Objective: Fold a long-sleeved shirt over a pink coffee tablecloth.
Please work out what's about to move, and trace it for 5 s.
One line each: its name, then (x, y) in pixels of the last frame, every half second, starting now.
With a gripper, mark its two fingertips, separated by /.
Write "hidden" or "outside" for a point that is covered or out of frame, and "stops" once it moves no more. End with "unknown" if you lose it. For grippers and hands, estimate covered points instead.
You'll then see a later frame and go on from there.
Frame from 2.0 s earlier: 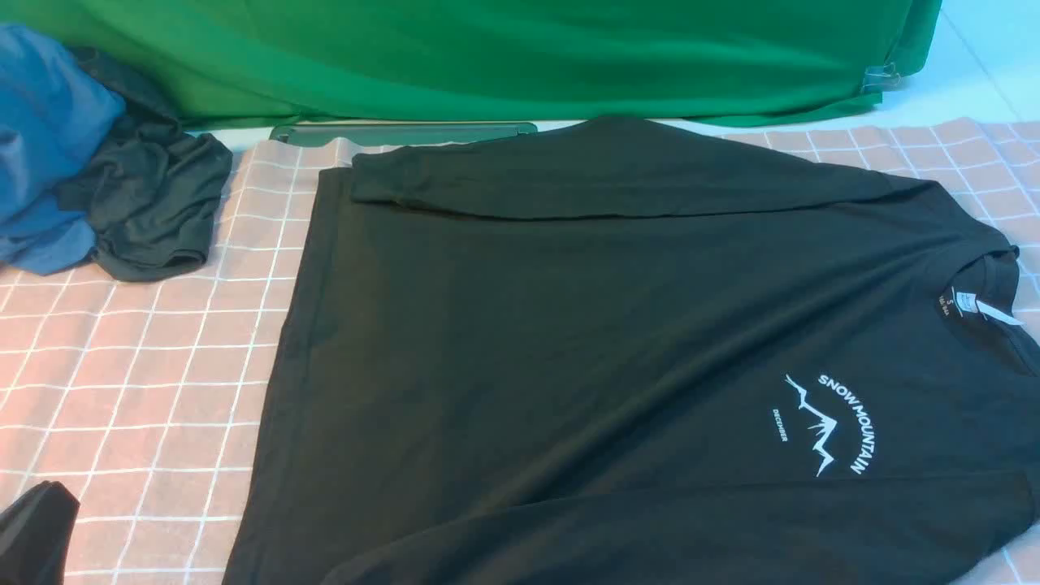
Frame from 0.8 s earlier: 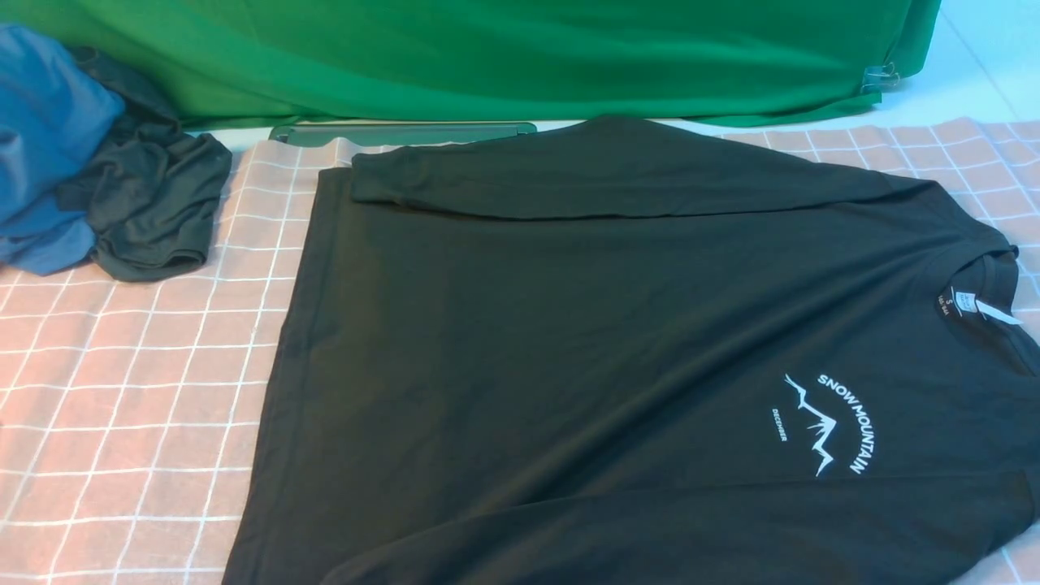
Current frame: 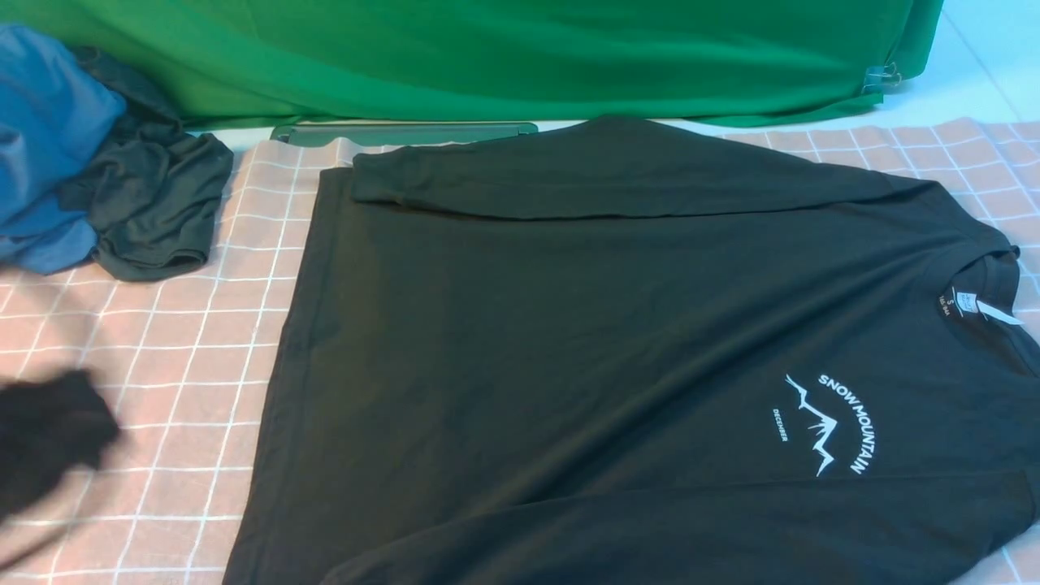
dark long-sleeved shirt: (630, 374) (630, 374) (630, 374) (630, 374) (629, 372) (628, 371) (621, 367) (615, 359) stops
robot's left gripper: (66, 414)/(70, 411) (246, 576)/(248, 576) outside outside outside (304, 415)/(308, 415) (307, 262)/(311, 262) (323, 216)/(328, 216) (330, 200)/(342, 201) (332, 258)/(339, 257) (326, 567)/(328, 567)
robot's right gripper: outside (959, 408)/(964, 406) (898, 386)/(902, 384) (897, 387)/(903, 384) (896, 387)/(903, 384) (895, 379)/(904, 376) (894, 371)/(903, 367) (893, 368)/(902, 364) (893, 367)/(902, 364) (958, 434)/(969, 431) (815, 542)/(863, 521)

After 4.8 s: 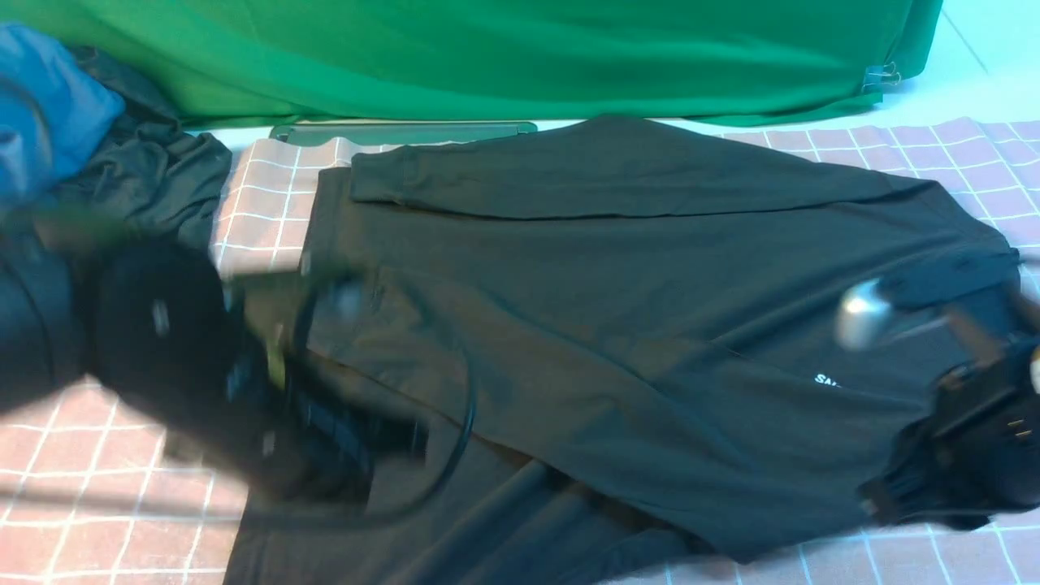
dark long-sleeved shirt: (614, 357) (614, 357) (614, 357) (626, 367) (635, 375) (644, 382) stops
robot's left gripper: (355, 479)/(357, 479) (329, 570)/(331, 570) (333, 558)/(335, 558) (326, 554)/(327, 554) (319, 560)/(321, 560) (314, 514)/(316, 514) (301, 238)/(303, 237) (359, 192)/(389, 185) (376, 210)/(406, 207) (383, 189)/(386, 189) (365, 140)/(368, 139)
robot's right gripper: (876, 498)/(888, 494) (785, 534)/(842, 504) (793, 536)/(828, 506) (848, 537)/(853, 532) (913, 583)/(918, 579) outside (966, 519)/(970, 516) (939, 513)/(943, 511) (943, 519)/(947, 516) (943, 519)/(947, 517) (938, 478)/(942, 475)

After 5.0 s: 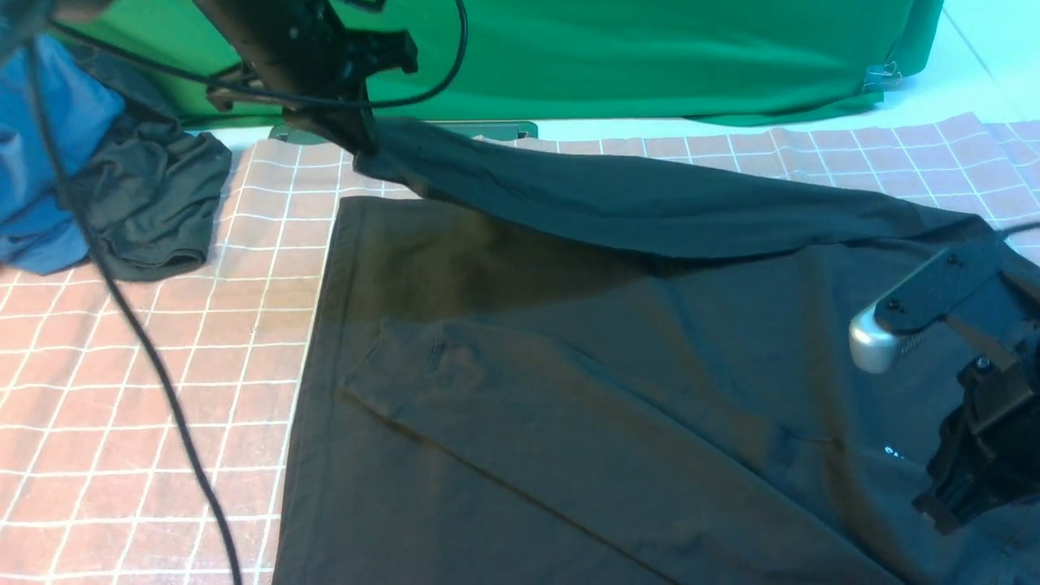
robot's left gripper: (365, 140)/(368, 139) (323, 294)/(327, 293) (316, 398)/(321, 396) (290, 361)/(339, 346) (338, 312)/(340, 312) stops
robot's right gripper: (938, 478)/(942, 475) (953, 379)/(958, 375) (974, 371)/(984, 366) (1022, 299)/(1030, 296) (990, 283)/(1010, 285) (875, 254)/(928, 262) (884, 258)/(888, 258) (898, 255)/(917, 254) (893, 283)/(910, 279) (926, 233)/(933, 232) (944, 191)/(964, 188)

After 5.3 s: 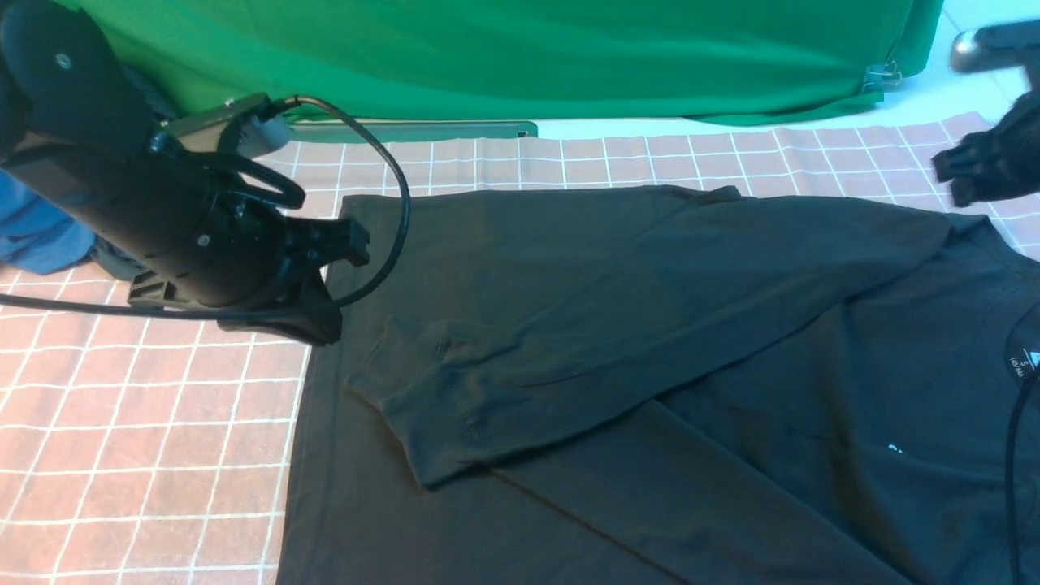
dark long-sleeved shirt: (660, 395) (660, 395) (660, 395) (660, 395) (666, 397) (678, 403) (681, 405) (681, 405) (675, 406) (650, 413) (650, 413)
robot's left gripper: (326, 327)/(327, 327) (366, 538)/(368, 538) outside outside outside (396, 581)/(397, 581) outside outside outside outside outside
robot's right gripper: (957, 195)/(1007, 189) outside (1008, 567)/outside (1004, 578)/outside outside outside outside outside outside outside outside

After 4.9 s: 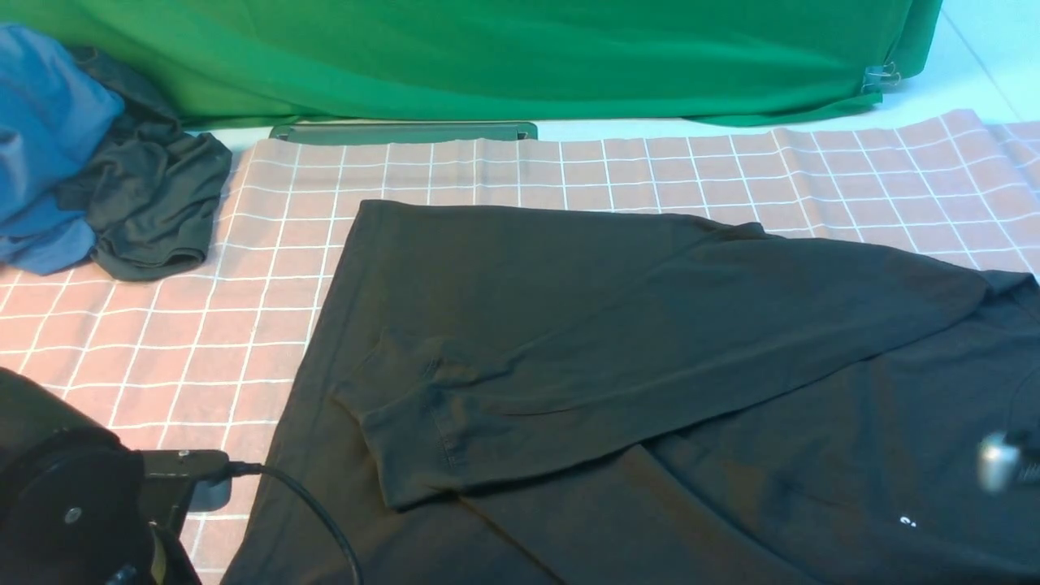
dark long-sleeved shirt: (650, 413) (650, 413) (650, 413) (651, 412) (657, 399) (666, 367) (670, 353) (670, 353) (670, 351) (670, 346) (673, 309)
robot's left gripper: outside outside outside outside (278, 458)/(281, 458) (275, 292)/(277, 291) (316, 281)/(318, 281) (317, 280)/(318, 279) (317, 280)/(318, 279) (324, 245)/(326, 244) (334, 163)/(336, 162)
robot's right gripper: outside outside outside outside (934, 557)/(938, 548) (935, 371)/(941, 366) (863, 307)/(909, 288) (731, 364)/(762, 328) (724, 332)/(751, 296) (737, 302)/(741, 296) (768, 196)/(773, 190)

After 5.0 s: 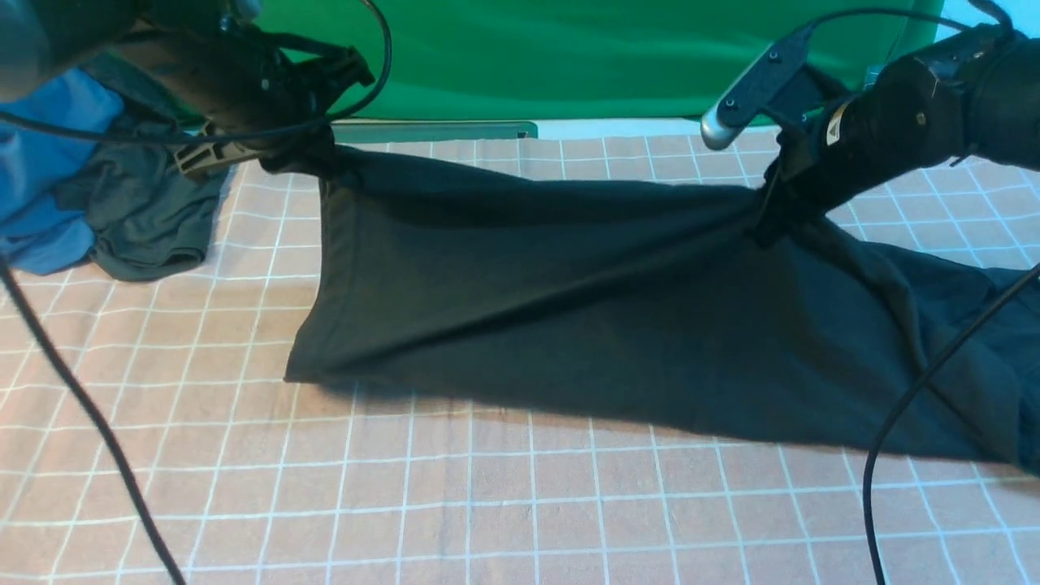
robot's left gripper: (334, 163)/(336, 162) (346, 149)/(348, 148) (316, 153)/(352, 139) (394, 255)/(396, 255) (417, 280)/(418, 280) (418, 280)/(419, 280) (417, 280)/(418, 280) (416, 283)/(417, 283) (419, 290)/(421, 290) (425, 281)/(427, 281) (417, 238)/(419, 238)
robot's right gripper: (768, 196)/(773, 190) (731, 201)/(736, 195) (724, 178)/(749, 152) (984, 251)/(988, 250) (955, 314)/(1001, 318) (954, 337)/(959, 338) (990, 241)/(995, 241) (1006, 211)/(1013, 210) (988, 203)/(995, 202) (945, 271)/(949, 271) (969, 224)/(975, 223)

